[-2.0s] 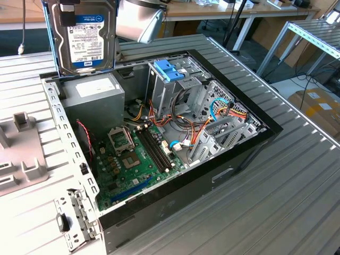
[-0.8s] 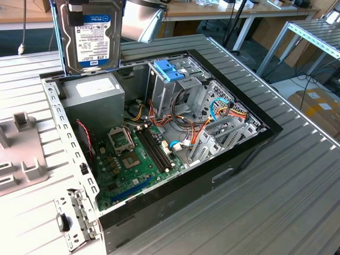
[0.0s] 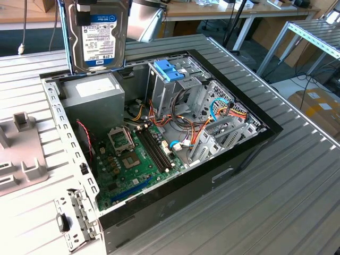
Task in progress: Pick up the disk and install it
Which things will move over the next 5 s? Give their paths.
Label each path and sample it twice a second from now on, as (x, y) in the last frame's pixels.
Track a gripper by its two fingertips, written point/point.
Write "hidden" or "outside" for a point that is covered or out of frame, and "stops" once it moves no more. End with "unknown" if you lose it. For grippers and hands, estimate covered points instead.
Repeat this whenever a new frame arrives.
hard disk in blue caddy: (96, 33) (99, 33) (103, 33) (106, 33) (109, 33) (112, 33) (115, 33) (117, 33) (120, 33) (120, 33) (122, 35)
gripper: (79, 21)/(85, 30) (83, 21)/(88, 30) (87, 20)/(92, 29) (90, 20)/(96, 29) (95, 20)/(101, 28) (99, 20)/(105, 28) (103, 19)/(109, 28) (104, 19)/(109, 28) (104, 20)/(110, 28) stops

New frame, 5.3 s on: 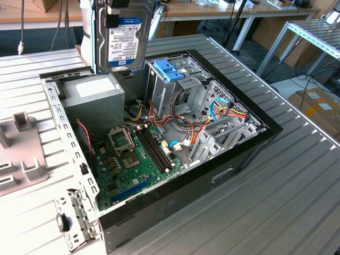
hard disk in blue caddy: (123, 36) (124, 37) (125, 38) (126, 40) (127, 41) (128, 42) (129, 44) (131, 45) (132, 47) (133, 49) (135, 51)
gripper: (106, 22)/(112, 31) (107, 23)/(113, 32) (108, 24)/(114, 33) (109, 26)/(115, 35) (110, 27)/(117, 37) (111, 29)/(118, 38) (113, 30)/(119, 40) (114, 32)/(120, 41) (115, 33)/(122, 43) (116, 35)/(123, 45) (118, 37)/(125, 47)

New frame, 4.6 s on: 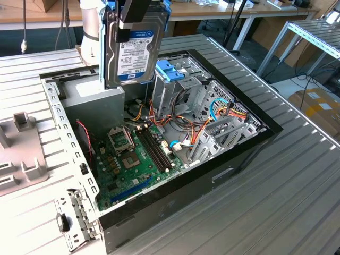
hard disk in blue caddy: (133, 49) (135, 51) (137, 53) (139, 55) (140, 57) (142, 59) (144, 62) (145, 63) (147, 65) (148, 68) (150, 70)
gripper: (117, 35)/(123, 45) (119, 38)/(125, 48) (120, 40)/(127, 50) (122, 41)/(129, 52) (123, 44)/(131, 54) (126, 46)/(133, 57) (127, 48)/(135, 59) (129, 50)/(136, 61) (130, 52)/(138, 63) (132, 54)/(139, 65) (133, 56)/(141, 68)

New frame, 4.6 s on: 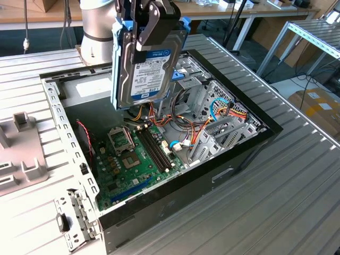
hard disk in blue caddy: (149, 68) (150, 70) (152, 72) (154, 75) (155, 77) (157, 79) (159, 82) (161, 84) (163, 87) (165, 90) (167, 92)
gripper: (132, 54)/(140, 66) (134, 56)/(142, 68) (135, 58)/(143, 70) (137, 61)/(145, 73) (139, 63)/(147, 75) (141, 66)/(150, 79) (143, 69)/(151, 81) (144, 71)/(153, 83) (146, 74)/(155, 86) (149, 77)/(158, 90) (150, 79)/(160, 92)

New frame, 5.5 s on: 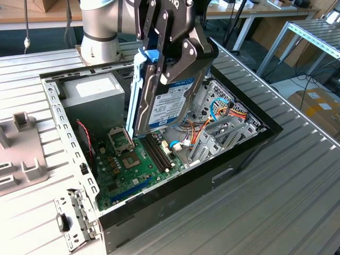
hard disk in blue caddy: (169, 95) (171, 97) (173, 100) (175, 103) (177, 105) (179, 107) (180, 109) (182, 111) (184, 111) (186, 111) (187, 111)
gripper: (152, 82)/(162, 95) (154, 84)/(164, 98) (156, 87)/(166, 100) (158, 89)/(168, 103) (160, 91)/(170, 106) (161, 94)/(172, 108) (163, 96)/(173, 110) (165, 99)/(176, 114) (166, 99)/(176, 114) (168, 99)/(178, 114) (171, 99)/(182, 114)

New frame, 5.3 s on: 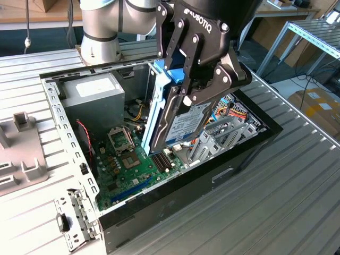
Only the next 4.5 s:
hard disk in blue caddy: (189, 110) (191, 110) (192, 110) (194, 109) (197, 108) (199, 107) (201, 107) (202, 106) (204, 106) (205, 105)
gripper: (172, 99)/(183, 113) (174, 98)/(185, 113) (177, 98)/(187, 112) (179, 97)/(190, 111) (182, 96)/(193, 110) (184, 96)/(195, 110) (186, 95)/(197, 109) (188, 95)/(198, 109) (189, 94)/(200, 108) (191, 94)/(202, 107)

